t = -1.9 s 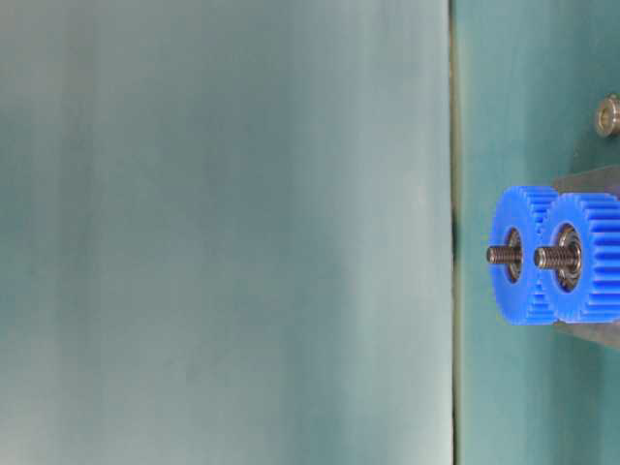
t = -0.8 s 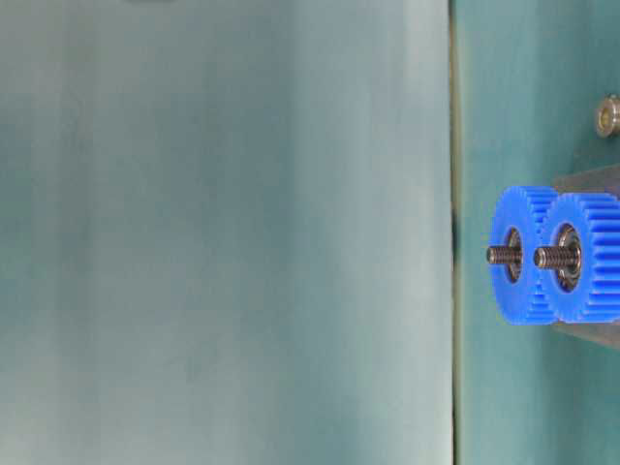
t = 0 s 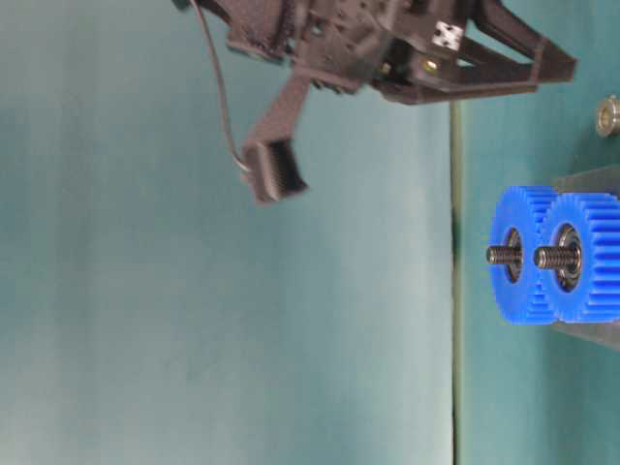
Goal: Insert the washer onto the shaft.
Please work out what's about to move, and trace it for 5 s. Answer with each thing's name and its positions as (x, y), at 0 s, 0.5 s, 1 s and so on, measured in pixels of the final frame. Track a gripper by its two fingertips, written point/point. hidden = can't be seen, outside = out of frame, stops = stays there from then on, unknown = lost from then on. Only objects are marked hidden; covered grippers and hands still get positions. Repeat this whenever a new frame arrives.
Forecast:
metal washer: (609, 116) (609, 116) (609, 116) (609, 116) (572, 137) (470, 194) (469, 237) (483, 251) (490, 253) (496, 254) (508, 255)
robot's right gripper: (574, 75)/(531, 89) (611, 115)/(565, 122) outside/(585, 128) outside/(603, 128) (595, 133)/(575, 133) (463, 187)/(451, 186) (466, 258)/(452, 253) (485, 268)/(469, 264) (489, 266)/(473, 262) (497, 267)/(481, 263) (514, 254)/(472, 244)

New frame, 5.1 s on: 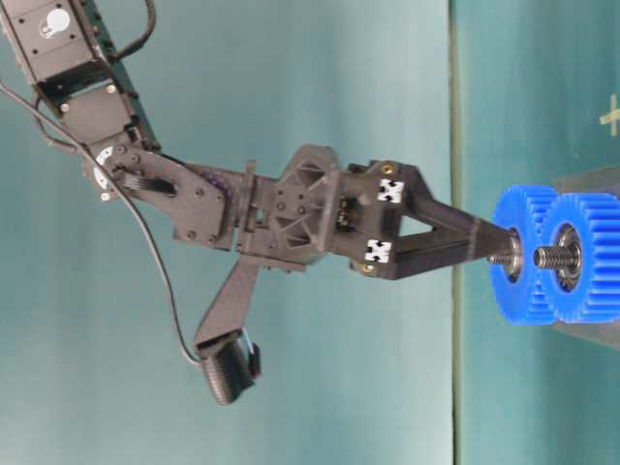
metal washer: hidden hidden hidden hidden hidden hidden hidden hidden (552, 148) (529, 231) (535, 259)
robot's right gripper: (505, 254)/(465, 243) (433, 152)/(403, 159) (560, 80)/(511, 98) outside outside outside outside outside (498, 178)/(478, 178) (524, 264)/(500, 262) (541, 273)/(515, 271)

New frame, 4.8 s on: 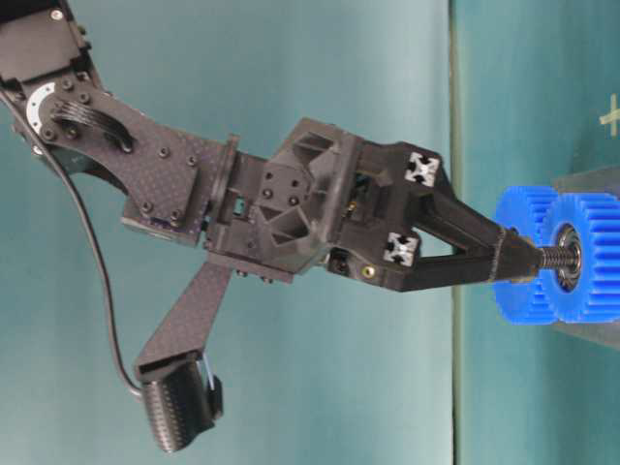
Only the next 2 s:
metal washer: (527, 261) (547, 258) (551, 258) (561, 258) (569, 258)
robot's right gripper: (535, 274)/(509, 271) (559, 268)/(531, 266) (564, 266)/(535, 264) (580, 264)/(518, 260) (552, 267)/(496, 262)

